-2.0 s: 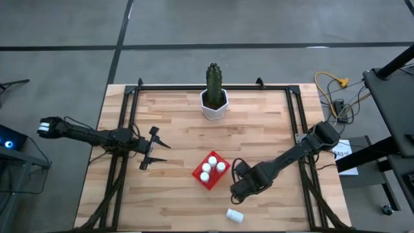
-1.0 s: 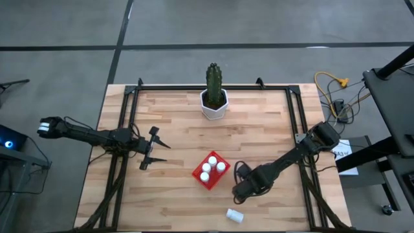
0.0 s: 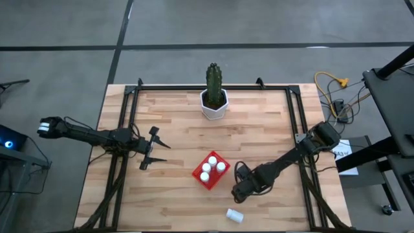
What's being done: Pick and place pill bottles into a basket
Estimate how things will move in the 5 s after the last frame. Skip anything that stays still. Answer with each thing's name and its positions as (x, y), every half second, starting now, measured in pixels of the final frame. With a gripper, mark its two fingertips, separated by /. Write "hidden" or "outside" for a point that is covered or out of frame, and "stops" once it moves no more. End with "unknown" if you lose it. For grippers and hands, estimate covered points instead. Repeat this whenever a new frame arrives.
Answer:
robot's left gripper: (170, 149)/(167, 160) (170, 149)/(167, 160) (170, 149)/(167, 160) (170, 149)/(167, 160) (170, 149)/(167, 160) (170, 149)/(167, 160) (170, 149)/(167, 160) (169, 149)/(166, 160) (168, 148)/(166, 159) (165, 151)/(164, 161) (178, 154)/(176, 161)
robot's right gripper: (244, 193)/(251, 187) (245, 195)/(253, 189) (246, 194)/(253, 189) (246, 193)/(254, 187) (246, 191)/(253, 186) (248, 192)/(253, 188) (246, 192)/(250, 187) (241, 187)/(245, 182) (229, 180)/(232, 174) (213, 171)/(215, 165) (205, 167)/(208, 161)

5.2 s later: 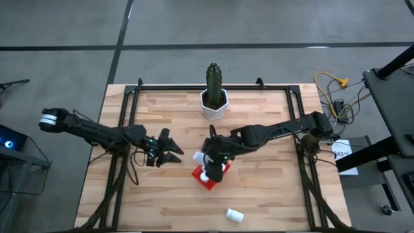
white pill bottle: (202, 159) (203, 159) (202, 160) (201, 162) (201, 163) (201, 164) stops
robot's left gripper: (183, 154)/(181, 161) (191, 148)/(189, 156) (193, 153)/(189, 160) (198, 155)/(194, 162) (201, 162)/(196, 169) (202, 163)/(196, 169) (203, 160)/(197, 166) (202, 161)/(197, 167) (202, 163)/(197, 169) stops

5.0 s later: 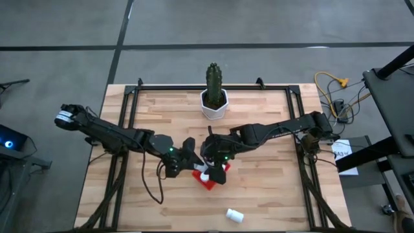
white pill bottle: (200, 166) (200, 166) (200, 165) (205, 167) (209, 169) (213, 171) stops
robot's left gripper: (203, 165)/(199, 168) (202, 165)/(198, 169) (200, 160)/(196, 164) (200, 159)/(196, 163) (209, 166)/(205, 170) (215, 168)/(210, 172) stops
robot's right gripper: (205, 175)/(205, 166) (204, 173)/(204, 164) (209, 173)/(210, 164) (221, 156)/(223, 147) (227, 143)/(227, 143) (239, 131)/(239, 131) (242, 127)/(242, 127) stops

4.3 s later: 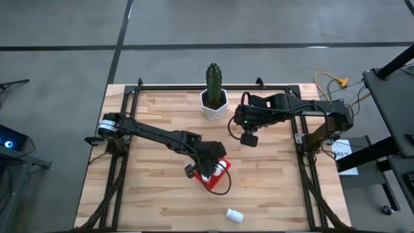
robot's left gripper: (217, 167)/(211, 170) (217, 166)/(212, 170) (219, 167)/(214, 171) (219, 167)/(213, 172) (220, 166)/(213, 171) (212, 167)/(206, 172) (205, 170)/(197, 176) (187, 157)/(182, 166) (175, 150)/(171, 159) (176, 151)/(172, 160) (183, 153)/(179, 162)
robot's right gripper: (243, 124)/(243, 124) (242, 124)/(242, 124) (242, 124)/(242, 124) (242, 124)/(242, 124) (242, 124)/(242, 124) (242, 124)/(242, 124) (238, 124)/(238, 124) (229, 127)/(229, 127) (225, 134)/(225, 134) (226, 151)/(226, 151) (217, 154)/(217, 154)

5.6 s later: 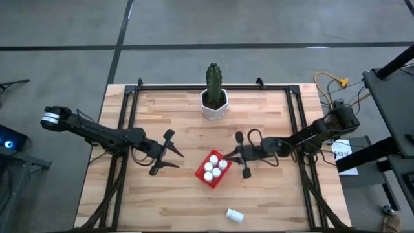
robot's left gripper: (185, 157)/(181, 166) (175, 145)/(173, 155) (176, 146)/(174, 155) (177, 148)/(175, 157) (183, 164)/(179, 171) (190, 179)/(186, 184) (203, 171)/(198, 179) (205, 179)/(202, 184) (204, 183)/(204, 183) (208, 186)/(208, 186) (213, 183)/(213, 183)
robot's right gripper: (222, 159)/(222, 159) (233, 151)/(233, 151) (237, 150)/(237, 150) (235, 150)/(235, 150) (234, 150)/(234, 150) (234, 150)/(234, 150) (234, 151)/(234, 151) (234, 151)/(234, 151) (234, 151)/(234, 151) (234, 151)/(234, 151) (243, 149)/(243, 149)

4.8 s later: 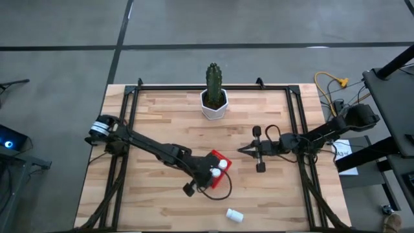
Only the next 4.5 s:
robot's left gripper: (213, 184)/(213, 184) (214, 181)/(214, 181) (214, 181)/(214, 181) (214, 181)/(214, 181) (211, 180)/(211, 180) (211, 179)/(211, 179) (211, 183)/(211, 183) (184, 157)/(184, 157) (170, 154)/(170, 154) (171, 155)/(171, 155)
robot's right gripper: (237, 150)/(237, 150) (248, 148)/(248, 148) (248, 148)/(248, 148) (247, 149)/(247, 149) (247, 149)/(247, 149) (247, 149)/(247, 149) (247, 149)/(247, 149) (247, 150)/(247, 150) (244, 160)/(244, 160) (242, 178)/(242, 178)

